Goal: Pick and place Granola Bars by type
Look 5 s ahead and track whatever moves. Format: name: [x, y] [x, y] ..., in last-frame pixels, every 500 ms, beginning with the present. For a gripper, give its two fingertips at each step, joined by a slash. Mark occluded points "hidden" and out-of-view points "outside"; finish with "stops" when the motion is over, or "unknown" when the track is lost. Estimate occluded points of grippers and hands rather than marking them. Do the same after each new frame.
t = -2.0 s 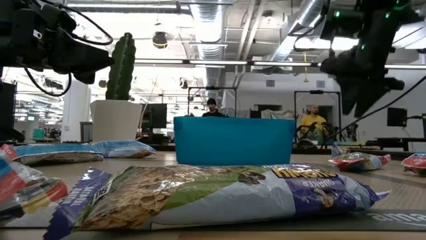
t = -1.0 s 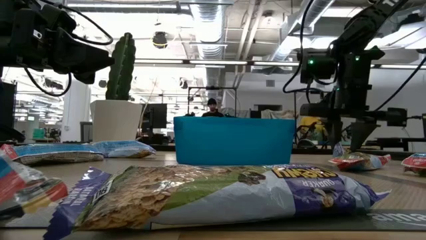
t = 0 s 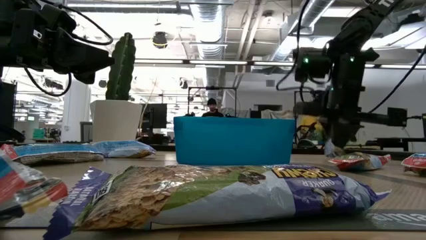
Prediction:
blue granola bar: [336, 150] [298, 104] [256, 82] [238, 104] hidden hidden hidden hidden hidden hidden hidden
robot's right gripper: [331, 153]/[332, 153] [290, 102]/[291, 102] [250, 84]/[251, 84] [235, 106]/[235, 106] [238, 113]/[237, 113] [231, 90]/[230, 90] [258, 40]/[259, 46] outside/[356, 15] outside [403, 8]/[368, 26] [365, 59]/[298, 68]

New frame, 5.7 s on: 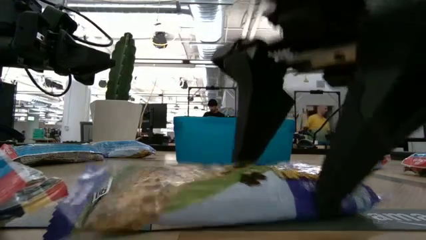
purple and green Quaker granola bar: [210, 196] [206, 191] [201, 116] [205, 70] [216, 73] [227, 75] [228, 83] hidden hidden hidden hidden
robot's right gripper: [333, 189]/[256, 166] [305, 195]/[271, 184] [284, 159]/[274, 157] [198, 9]/[196, 13] [208, 46]/[208, 47] [229, 76]/[230, 76] [233, 82]/[234, 83] [229, 123]/[230, 123] [228, 132]/[231, 132] [225, 108]/[229, 110] [218, 50]/[216, 56]

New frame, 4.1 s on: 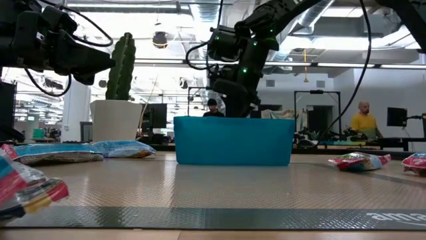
robot's left gripper: [115, 64]/[110, 59] [115, 64]/[110, 59] [115, 63]/[110, 59] [115, 64]/[110, 59] [115, 64]/[110, 59] [115, 64]/[110, 59] [115, 63]/[110, 59] [115, 63]/[110, 59] [115, 64]/[110, 59] [112, 65]/[109, 52] [101, 94]/[104, 85]
robot's right gripper: [228, 131]/[231, 131] [223, 98]/[226, 100] [221, 39]/[218, 46] [293, 31]/[288, 40] [350, 30]/[340, 44] [357, 32]/[344, 46] [367, 37]/[354, 49] [364, 40]/[353, 52] stops

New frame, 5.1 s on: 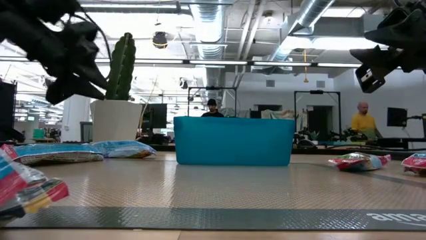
light blue granola bar: [121, 149] [121, 149] [121, 149] [121, 149] [121, 149] [122, 148] [149, 111] [173, 72] [205, 62] hidden hidden
robot's left gripper: [106, 97]/[110, 90] [127, 115]/[126, 111] [121, 137]/[117, 138] [119, 149]/[114, 151] [117, 150]/[114, 151] [116, 151]/[116, 151] [148, 118]/[149, 117] [173, 61]/[173, 60] [211, 52]/[212, 52] [227, 96]/[227, 96] [221, 129]/[221, 129]

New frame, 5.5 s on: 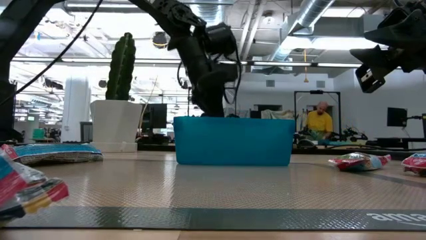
teal and white granola bar with red ends: [52, 154] [52, 154] [52, 154] [52, 154] [52, 154] [52, 154] [52, 154] [52, 154] [52, 154] [53, 154] [63, 145]
robot's left gripper: [220, 125]/[222, 125] [208, 70]/[212, 66] [166, 74]/[171, 65] [80, 117]/[90, 110] [81, 112]/[93, 101] [90, 126]/[99, 120] [105, 131]/[114, 127] [67, 135]/[77, 131] [51, 155]/[70, 152] [59, 163]/[74, 161] [63, 163]/[67, 162]

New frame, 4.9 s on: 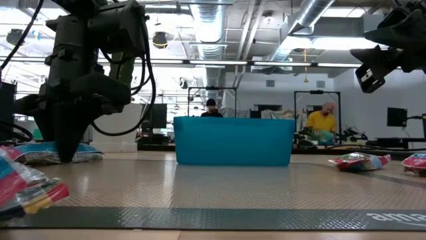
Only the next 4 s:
teal and white granola bar with red ends: [53, 153] [104, 113] [155, 73] [205, 50] [216, 89] hidden hidden hidden hidden
robot's left gripper: [62, 163]/[67, 163] [102, 129]/[107, 127] [166, 63]/[169, 59] [212, 48]/[213, 45] [220, 98]/[221, 97] [220, 106]/[220, 104] [219, 84]/[219, 80] [131, 59]/[118, 53] [54, 75]/[33, 65]

